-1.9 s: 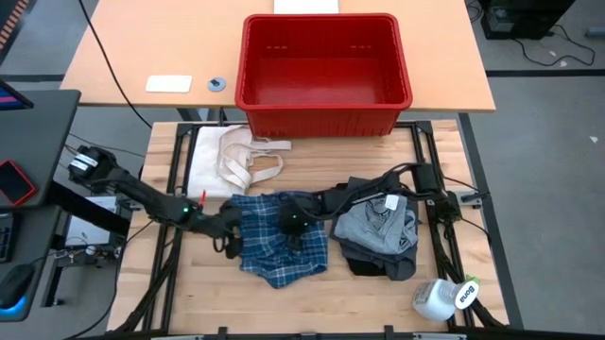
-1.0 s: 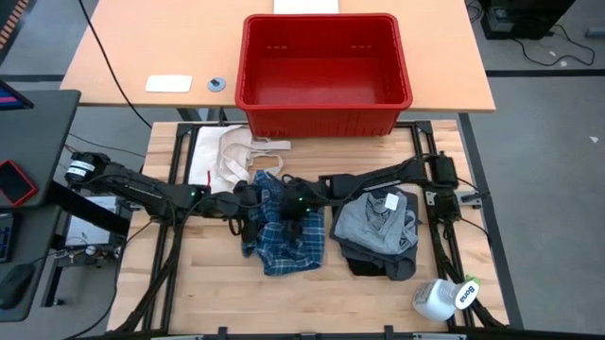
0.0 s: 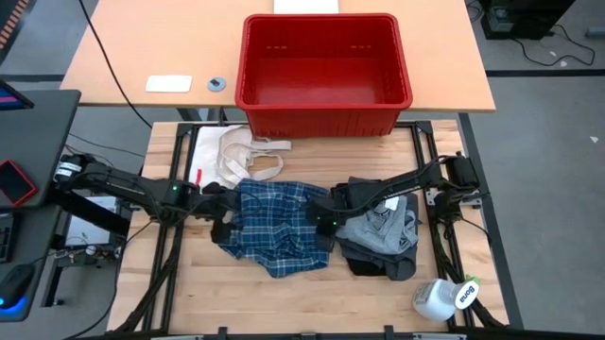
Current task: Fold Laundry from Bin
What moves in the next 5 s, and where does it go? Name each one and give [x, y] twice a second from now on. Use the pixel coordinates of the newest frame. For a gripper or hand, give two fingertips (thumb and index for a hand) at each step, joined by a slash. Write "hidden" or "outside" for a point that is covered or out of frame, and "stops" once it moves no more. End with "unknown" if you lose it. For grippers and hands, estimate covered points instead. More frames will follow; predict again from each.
blue plaid shorts: [277, 228] [279, 228] [288, 225] [296, 223] [321, 216] [370, 205] [408, 202] [426, 211] [424, 215] [413, 215] [402, 215]
robot's left gripper: [231, 206]/[236, 228] [244, 214]/[250, 234] [266, 223]/[271, 241] [284, 218]/[288, 234] [307, 200]/[307, 219] [358, 186]/[355, 209] [400, 187]/[396, 211] [421, 201]/[417, 223] [413, 203]/[413, 224] [390, 204]/[390, 225] [361, 194]/[358, 217]
robot's right gripper: [320, 236]/[322, 231] [312, 223]/[315, 218] [293, 232]/[295, 228] [272, 230]/[273, 225] [292, 210]/[294, 207] [342, 198]/[344, 195] [383, 195]/[385, 193] [397, 202]/[399, 200] [389, 201]/[392, 199] [381, 213]/[384, 210] [378, 211]/[380, 208]

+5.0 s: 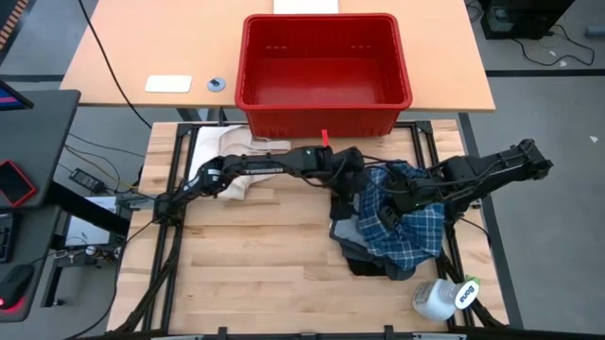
blue plaid shorts: [402, 215] [400, 219] [399, 223] [398, 225] [398, 225] [398, 225] [398, 225] [398, 227] [398, 229] stops
robot's left gripper: [361, 194]/[358, 217] [351, 168]/[348, 193] [350, 144]/[350, 172] [346, 140]/[347, 168] [341, 145]/[342, 173] [341, 142]/[341, 169] [335, 142]/[341, 167] [335, 151]/[341, 176] [335, 150]/[340, 176] [329, 134]/[340, 159] [328, 134]/[343, 156]
robot's right gripper: [378, 211]/[380, 208] [380, 210]/[382, 208] [373, 234]/[375, 232] [378, 196]/[378, 194] [416, 240]/[416, 239] [423, 234]/[423, 234] [405, 242]/[408, 233] [404, 247]/[405, 246] [400, 267]/[401, 266] [391, 282]/[392, 279] [382, 294]/[382, 291]

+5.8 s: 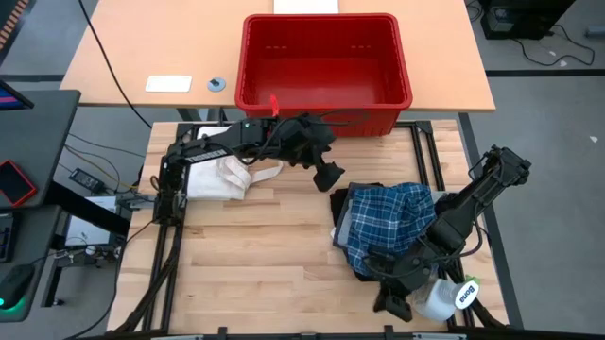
blue plaid shorts: [397, 231] [397, 231] [397, 231] [397, 231] [397, 231] [397, 230] [396, 229] [388, 227] [382, 224] stops
stack of folded gray and black clothes: [377, 232] [377, 232] [377, 232] [377, 232] [377, 232] [377, 232] [376, 233] [372, 233] [366, 234] stops
robot's left gripper: [330, 149]/[344, 170] [331, 146]/[339, 173] [324, 145]/[327, 174] [334, 151]/[343, 176] [385, 198]/[390, 223] [378, 198]/[384, 221] [346, 198]/[349, 222] [342, 201]/[343, 225] [324, 195]/[324, 217] [307, 189]/[310, 211] [288, 225]/[296, 242]
robot's right gripper: [372, 309]/[372, 307] [386, 257]/[387, 256] [399, 188]/[400, 188] [408, 183]/[409, 182] [414, 180]/[414, 178] [415, 194]/[416, 193] [415, 214]/[415, 213] [387, 219]/[388, 218] [401, 205]/[401, 204] [410, 198]/[410, 197] [429, 214]/[429, 212]

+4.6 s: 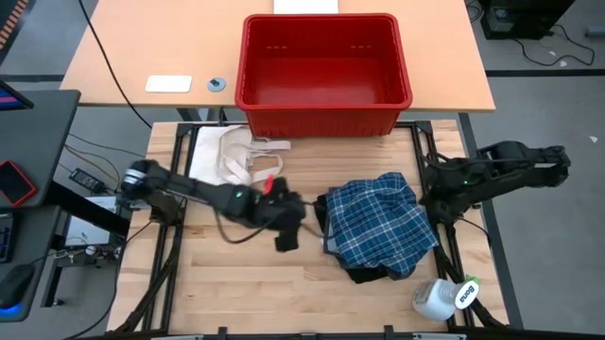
blue plaid shorts: [379, 223] [379, 223] [375, 225] [369, 230] [334, 223] [336, 222] [332, 225] [329, 227] [323, 230] [320, 229] [323, 219]
stack of folded gray and black clothes: [365, 234] [365, 234] [362, 235] [358, 236] [324, 232] [324, 232] [322, 233] [319, 235] [314, 236] [313, 233] [317, 226]
robot's left gripper: [300, 199]/[304, 220] [294, 229]/[301, 246] [297, 227]/[305, 241] [287, 215]/[295, 231] [267, 224]/[274, 241] [263, 227]/[269, 244] [263, 227]/[271, 242] [274, 233]/[277, 242] [282, 232]/[285, 239] [297, 221]/[299, 228] [305, 211]/[307, 215]
robot's right gripper: [416, 202]/[416, 201] [430, 215]/[431, 214] [416, 225]/[417, 224] [406, 238]/[406, 236] [370, 230]/[371, 229] [382, 218]/[382, 216] [371, 212]/[371, 209] [357, 222]/[358, 211] [347, 225]/[347, 212] [333, 225]/[333, 212] [333, 220]/[333, 207]

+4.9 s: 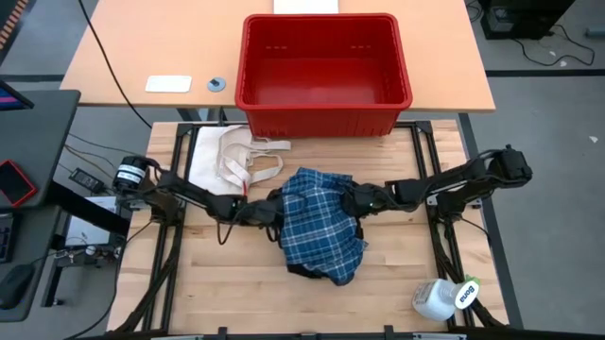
blue plaid shorts: [321, 225] [328, 195] [331, 167] [331, 122] [325, 76] [320, 58] [314, 61] [312, 66] [311, 68] [308, 69] [306, 70]
stack of folded gray and black clothes: [316, 230] [322, 206] [323, 180] [321, 137] [317, 93] [312, 72] [306, 71] [303, 74] stops
hand on the left: outside outside outside outside outside [294, 260]/[281, 243] [284, 256]/[271, 239] [273, 258]/[258, 239] [264, 262]/[246, 241] [254, 263]/[229, 240] [238, 263]/[207, 240]
hand on the right: outside outside outside outside outside [358, 280]/[372, 260] [353, 275]/[367, 255] [358, 276]/[374, 254] [368, 277]/[385, 254] [381, 277]/[401, 253] [387, 276]/[409, 252]
robot's left gripper: [304, 215]/[306, 220] [312, 189]/[314, 193] [317, 165]/[319, 169] [320, 120]/[322, 125] [307, 62]/[309, 66] [307, 44]/[309, 45] [301, 65]/[303, 66] [280, 78]/[282, 79] [270, 65]/[280, 70] [264, 61]/[274, 70] [249, 58]/[256, 70]
robot's right gripper: [331, 223]/[331, 210] [338, 202]/[340, 190] [339, 180]/[343, 169] [341, 140]/[347, 129] [332, 81]/[341, 73] [330, 60]/[339, 54] [325, 78]/[332, 73] [324, 85]/[331, 80] [336, 84]/[347, 77] [348, 77]/[360, 70] [350, 73]/[362, 65]

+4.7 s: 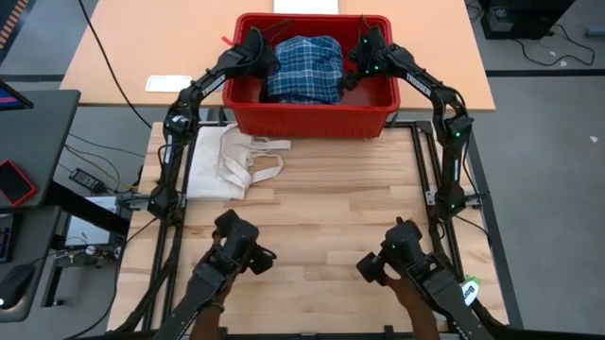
hand on the left: [249, 263]/[221, 240] [232, 263]/[198, 241] [225, 288]/[197, 265] outside outside outside outside outside outside outside outside
hand on the right: [383, 277]/[403, 253] [390, 275]/[413, 251] [406, 296]/[431, 271] outside outside outside outside outside outside outside outside
robot's left gripper: [261, 63]/[269, 73] [244, 53]/[253, 65] [238, 48]/[247, 56] [248, 56]/[254, 62] [291, 100]/[293, 106] [303, 135]/[305, 141] [284, 157]/[286, 163] [240, 169]/[243, 172] [235, 170]/[238, 175] [238, 172]/[241, 177] [243, 187]/[245, 192]
robot's right gripper: [349, 77]/[360, 70] [353, 70]/[365, 63] [361, 48]/[374, 42] [382, 68]/[391, 62] [397, 114]/[402, 110] [400, 130]/[406, 127] [393, 140]/[398, 137] stops

